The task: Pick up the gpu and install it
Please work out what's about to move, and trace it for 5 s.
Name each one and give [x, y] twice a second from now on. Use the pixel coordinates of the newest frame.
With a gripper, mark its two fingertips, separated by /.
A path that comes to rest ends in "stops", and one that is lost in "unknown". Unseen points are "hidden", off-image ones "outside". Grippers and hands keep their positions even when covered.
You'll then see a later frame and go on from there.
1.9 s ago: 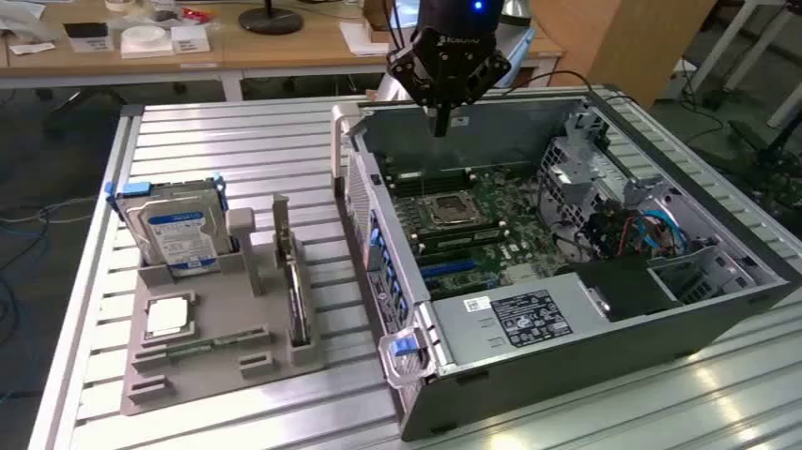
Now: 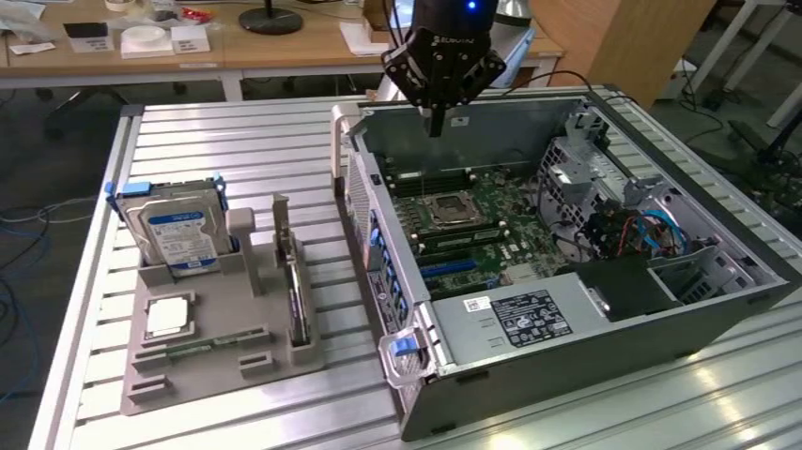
gripper: [432, 132]/[431, 132] [426, 132]/[426, 132] [420, 133]/[419, 133] [413, 133]/[413, 133] [406, 134]/[406, 134] [400, 134]/[399, 134] [385, 135]/[385, 135] [380, 136]/[379, 136] [376, 136]/[376, 136] stops

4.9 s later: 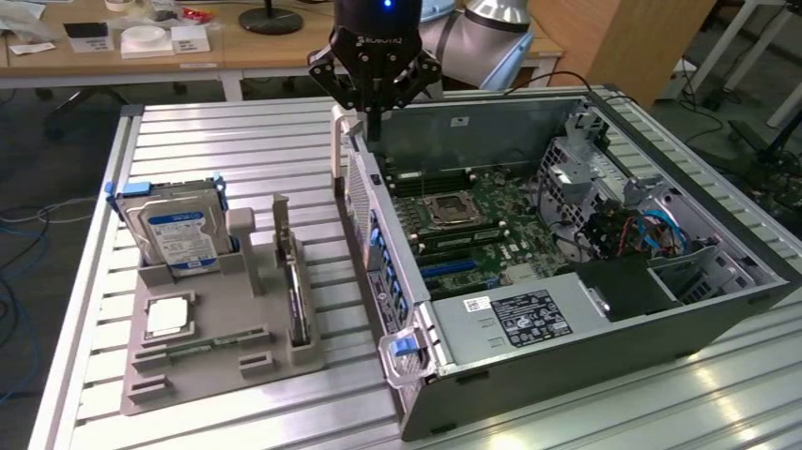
gripper: [372, 136]/[371, 136] [369, 136]/[368, 136] [367, 137]/[366, 137] [364, 137]/[363, 137] [355, 138]/[354, 138] [347, 138]/[346, 138] [342, 139]/[341, 139] [336, 139]/[336, 139] [333, 139]/[333, 139] stops

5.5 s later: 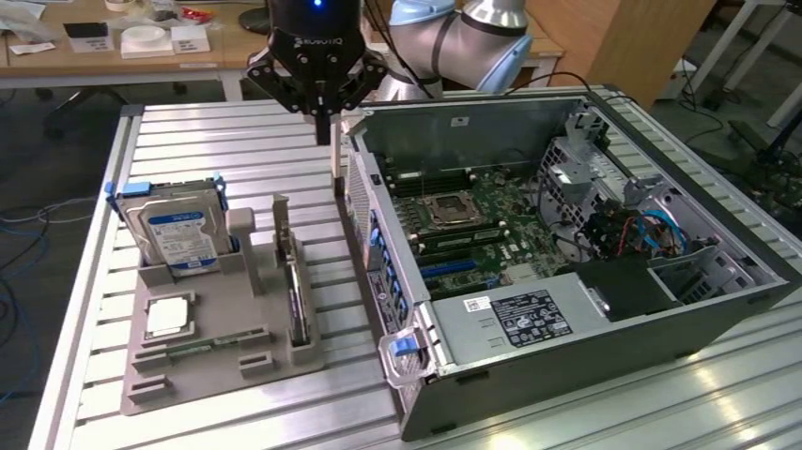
gripper: [323, 140]/[323, 140] [314, 141]/[313, 141] [303, 142]/[302, 142] [293, 143]/[292, 143] [283, 144]/[282, 144] [276, 144]/[276, 144] [273, 145]/[272, 145] [273, 145]/[272, 145] [273, 148]/[273, 148] [274, 154]/[273, 154] [274, 161]/[274, 161]

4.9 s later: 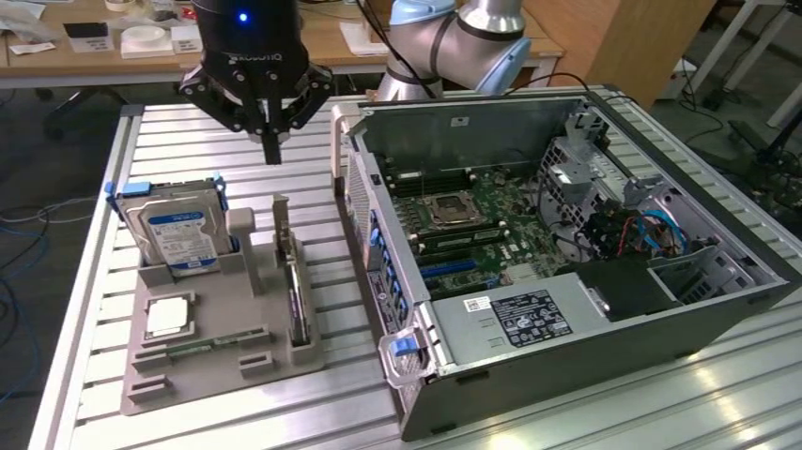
gripper: [274, 159]/[273, 159] [275, 166]/[274, 166] [275, 173]/[274, 173] [276, 179]/[275, 179] [276, 184]/[275, 184] [274, 187]/[273, 187] [274, 192]/[274, 192] stops

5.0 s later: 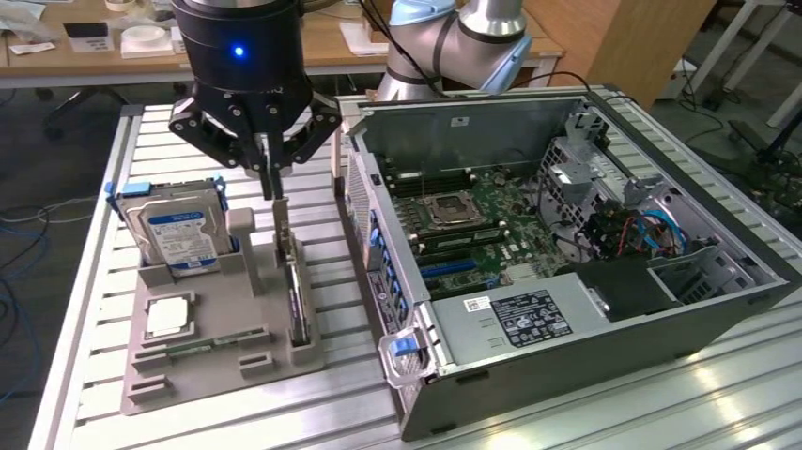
gripper: [276, 194]/[273, 194] [285, 193]/[263, 195] [295, 191]/[253, 194] [295, 193]/[253, 197] [295, 196]/[254, 199] [296, 198]/[254, 201] [296, 204]/[255, 208] [296, 206]/[256, 210] stops

